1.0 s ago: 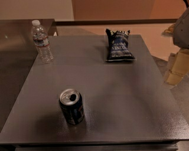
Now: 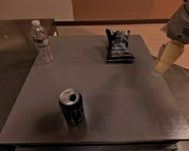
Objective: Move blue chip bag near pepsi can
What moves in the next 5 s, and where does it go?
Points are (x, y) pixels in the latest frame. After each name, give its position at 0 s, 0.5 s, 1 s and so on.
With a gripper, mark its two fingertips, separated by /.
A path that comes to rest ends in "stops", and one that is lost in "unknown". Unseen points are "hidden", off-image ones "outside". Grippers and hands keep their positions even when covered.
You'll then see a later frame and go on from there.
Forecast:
blue chip bag: (119, 46) (119, 46) (119, 46) (119, 46) (119, 46) (119, 46) (118, 47) (118, 46) (120, 43) (120, 45) (116, 52)
robot gripper: (155, 74)/(162, 30) (139, 64)/(154, 30) (127, 58)/(145, 31) (118, 55)/(137, 34) (113, 54)/(134, 37) (109, 53)/(131, 41) (112, 53)/(125, 46) (115, 51)/(122, 48) (119, 48)/(124, 45) (121, 51)/(126, 47) (121, 59)/(125, 55)

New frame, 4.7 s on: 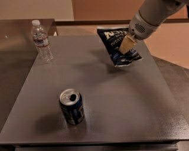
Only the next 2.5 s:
blue chip bag: (119, 47) (115, 55) (111, 64) (107, 72) (102, 79) (99, 80)
robot gripper: (122, 53)/(126, 49) (120, 62)/(125, 58) (118, 70)/(122, 66) (114, 79)/(118, 74) (109, 85)/(113, 80) (104, 86)/(109, 81)

